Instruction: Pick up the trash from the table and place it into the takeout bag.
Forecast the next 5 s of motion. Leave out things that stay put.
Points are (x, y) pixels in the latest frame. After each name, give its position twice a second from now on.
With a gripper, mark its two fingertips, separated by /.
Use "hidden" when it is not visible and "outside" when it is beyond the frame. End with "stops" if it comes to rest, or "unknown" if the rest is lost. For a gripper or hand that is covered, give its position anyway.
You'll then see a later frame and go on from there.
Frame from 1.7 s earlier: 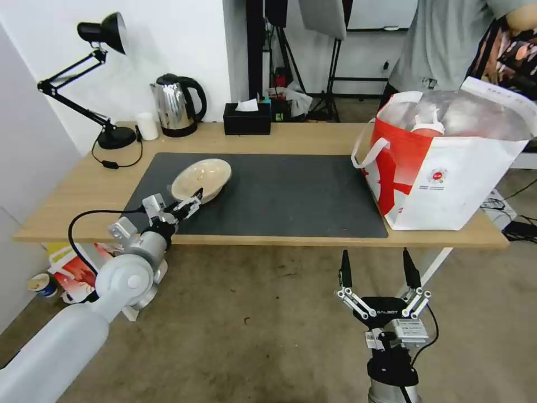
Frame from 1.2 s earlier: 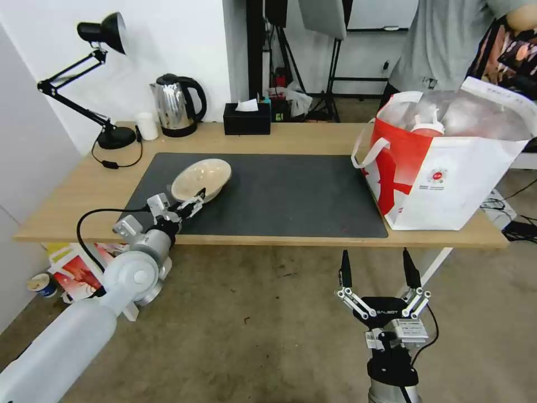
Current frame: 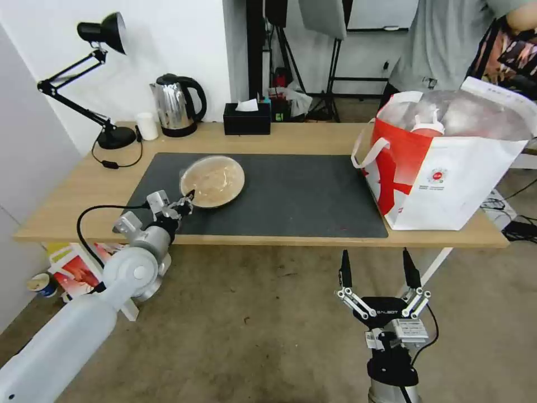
beige plastic bowl: (212, 181) (214, 168) (216, 155) (218, 142) (212, 102) (263, 84) (309, 62) (360, 53) (408, 55) (438, 60) (460, 67)
robot's left gripper: (195, 194)/(195, 194) (191, 188)/(191, 188) (192, 181)/(192, 181) (191, 149)/(191, 149) (181, 104)/(182, 104) (202, 92)/(202, 92) (254, 76)/(254, 76) (302, 55)/(303, 55) (371, 55)/(372, 55) (403, 59)/(404, 59) (424, 67)/(425, 67)

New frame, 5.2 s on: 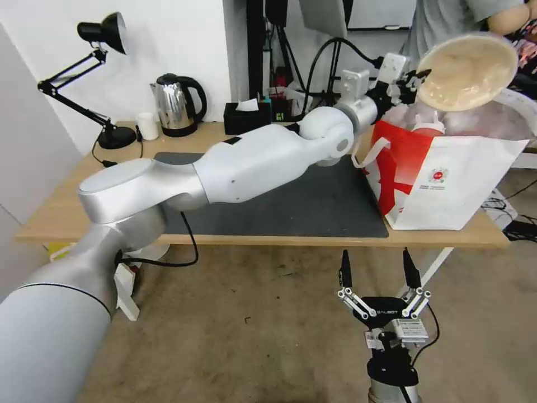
beige plastic bowl: (467, 71) (434, 118) hidden hidden hidden hidden hidden hidden hidden hidden hidden
robot's left gripper: (428, 72)/(428, 72) (408, 81)/(422, 85) (383, 76)/(418, 85) (346, 64)/(386, 74) (309, 62)/(348, 72) (259, 69)/(297, 79) (213, 87)/(252, 97) (183, 101)/(224, 111) (146, 96)/(192, 102) (112, 120)/(162, 124) (78, 141)/(134, 140)

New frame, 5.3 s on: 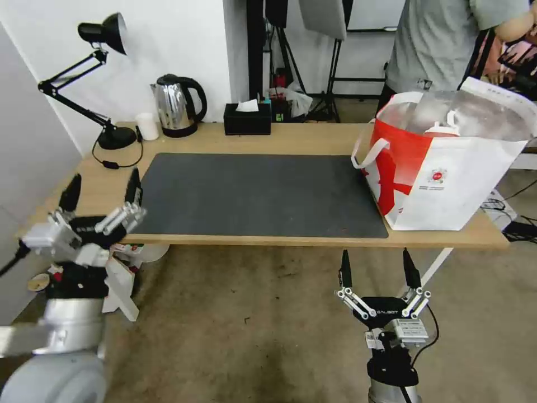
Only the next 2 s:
robot's left gripper: (79, 170)/(133, 165) (94, 209)/(148, 203) (106, 230)/(160, 225) (122, 239)/(175, 238) (132, 250)/(184, 251)

